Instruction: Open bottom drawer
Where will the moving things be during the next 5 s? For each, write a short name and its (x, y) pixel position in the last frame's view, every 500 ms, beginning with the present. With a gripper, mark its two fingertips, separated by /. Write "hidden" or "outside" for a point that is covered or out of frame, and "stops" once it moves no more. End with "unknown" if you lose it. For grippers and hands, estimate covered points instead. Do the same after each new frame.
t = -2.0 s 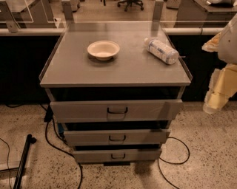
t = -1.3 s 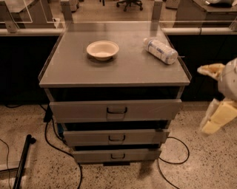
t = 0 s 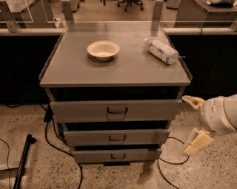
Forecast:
white gripper with yellow fingers: (183, 98)/(185, 154) (171, 110)/(166, 158) (165, 117)/(157, 161) (161, 120)/(152, 163) (157, 123)/(148, 166) (157, 123)/(146, 167) (156, 126)/(146, 168) (155, 130)/(145, 168) (151, 133)/(143, 170) (148, 135)/(141, 172) (145, 138)/(139, 174)

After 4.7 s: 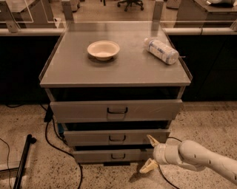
white gripper with yellow fingers: (147, 135)/(141, 172) (145, 140)/(139, 176) (143, 145)/(138, 180) (142, 149)/(137, 182) (141, 149)/(136, 181) (141, 147)/(135, 178) (141, 144)/(134, 174) (140, 145)/(132, 173) (139, 145)/(131, 172) (139, 145)/(130, 170) (139, 146)/(130, 167)

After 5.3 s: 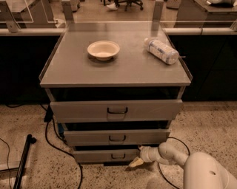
grey drawer with black handle: (117, 154) (117, 156) (117, 157) (117, 158) (117, 160) (117, 160) (117, 159) (117, 159) (117, 164) stops
white gripper with yellow fingers: (139, 146)/(130, 166) (136, 148)/(130, 164) (134, 150)/(130, 161) (132, 153)/(131, 161) (133, 157)/(131, 164) (133, 156)/(131, 163) (135, 150)/(131, 167) (134, 154)/(132, 164) (137, 164)/(136, 171) (138, 166)/(137, 172) (139, 166)/(138, 172)

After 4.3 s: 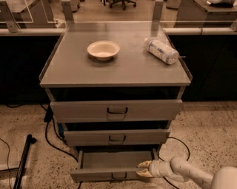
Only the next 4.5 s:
white gripper with yellow fingers: (138, 166)/(137, 172) (138, 166)/(137, 172) (139, 166)/(138, 172) (141, 162)/(138, 175) (141, 163)/(139, 174) (141, 167)/(141, 174) (142, 170)/(142, 176) (143, 171)/(142, 177) (143, 171)/(142, 177) (147, 162)/(143, 186)

